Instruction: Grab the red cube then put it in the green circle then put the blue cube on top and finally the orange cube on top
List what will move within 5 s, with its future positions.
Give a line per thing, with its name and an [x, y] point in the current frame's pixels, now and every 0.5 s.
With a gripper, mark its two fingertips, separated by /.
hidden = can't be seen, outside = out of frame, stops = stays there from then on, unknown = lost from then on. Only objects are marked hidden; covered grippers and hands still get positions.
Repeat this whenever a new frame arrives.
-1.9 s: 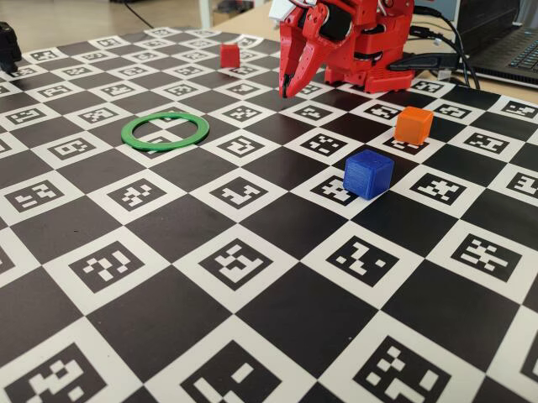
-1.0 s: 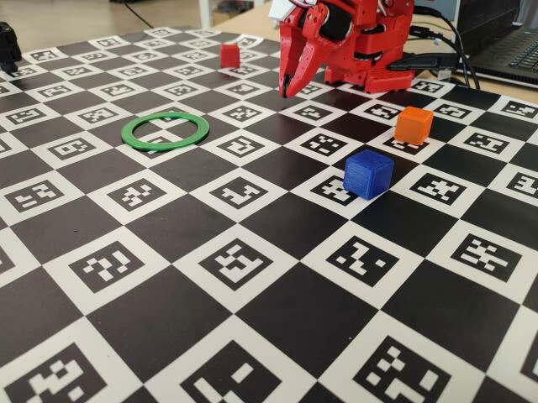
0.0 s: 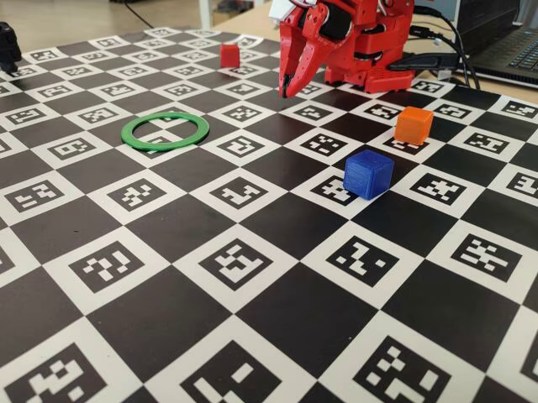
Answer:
red robot gripper: [288, 97]/[282, 97] [288, 97]/[282, 97] [288, 97]/[282, 97] [288, 97]/[282, 97] [288, 97]/[282, 97] [282, 66]/[277, 66] outside outside outside outside [198, 17]/[249, 18]

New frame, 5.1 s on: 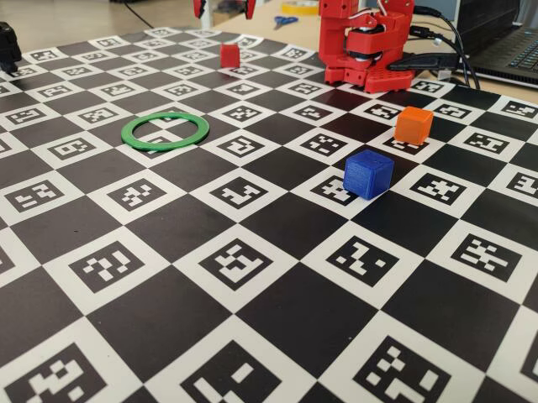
red robot gripper: [198, 17]/[249, 18] [200, 32]/[248, 34] [207, 54]/[253, 55] [209, 57]/[250, 58] [216, 60]/[247, 60] [220, 60]/[246, 60] [210, 53]/[238, 52] outside outside outside outside

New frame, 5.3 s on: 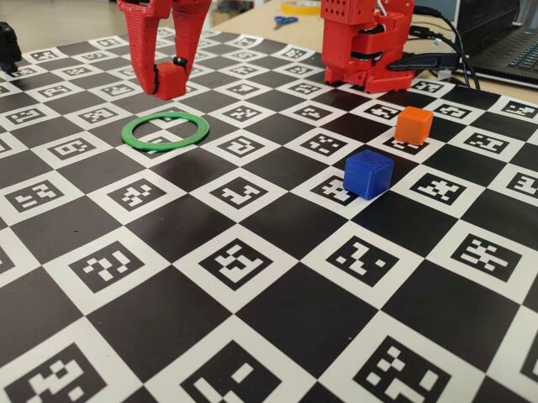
red cube: [170, 81] [173, 107] [167, 111] [168, 113] [168, 116] stops
red robot gripper: [150, 93]/[182, 81] [155, 120]/[185, 107] [149, 123]/[179, 111] [149, 126]/[179, 114] [149, 129]/[180, 116] [145, 133]/[182, 118] [134, 134]/[184, 118] [113, 102]/[180, 92] outside outside outside

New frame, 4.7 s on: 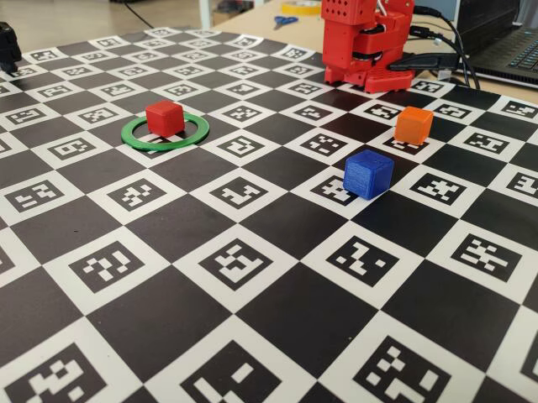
blue cube: [368, 174] [368, 174] [368, 174] [368, 174] [368, 174] [368, 174] [368, 174] [370, 174] [369, 171] [354, 146] [296, 76]
red robot gripper: outside outside outside [329, 132]/[384, 114] [335, 166]/[387, 142] [331, 194]/[383, 166] [334, 198]/[382, 170] [350, 195]/[382, 170] [353, 191]/[380, 168] [338, 165]/[366, 143] [277, 94]/[310, 75]

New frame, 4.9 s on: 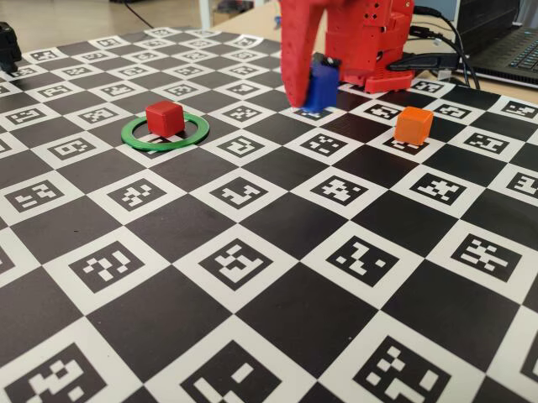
blue cube: [315, 87] [221, 33] [183, 32] [161, 44] [154, 66] [161, 83] [164, 88] stops
red robot gripper: [297, 106]/[328, 85] [199, 47]/[237, 37] [162, 45]/[200, 36] [140, 58]/[176, 48] [134, 79]/[168, 70] [142, 97]/[175, 85] [145, 101]/[177, 90] [143, 104]/[179, 93] [136, 105]/[179, 93] [131, 98]/[181, 87] [136, 57]/[191, 57]

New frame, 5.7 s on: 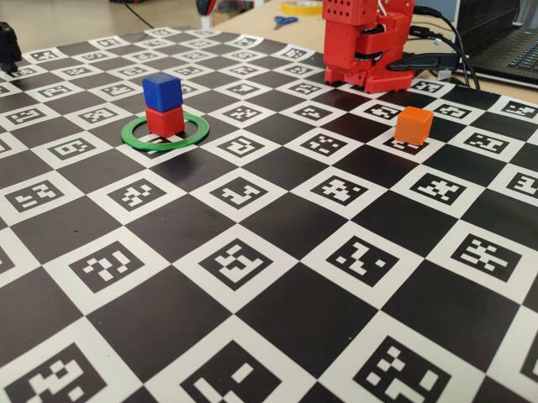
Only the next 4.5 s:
red robot gripper: [143, 0]/[204, 14] outside outside [294, 0]/[343, 7] [345, 52]/[385, 49] [385, 94]/[415, 82] [404, 124]/[427, 108] [401, 141]/[424, 122] stops

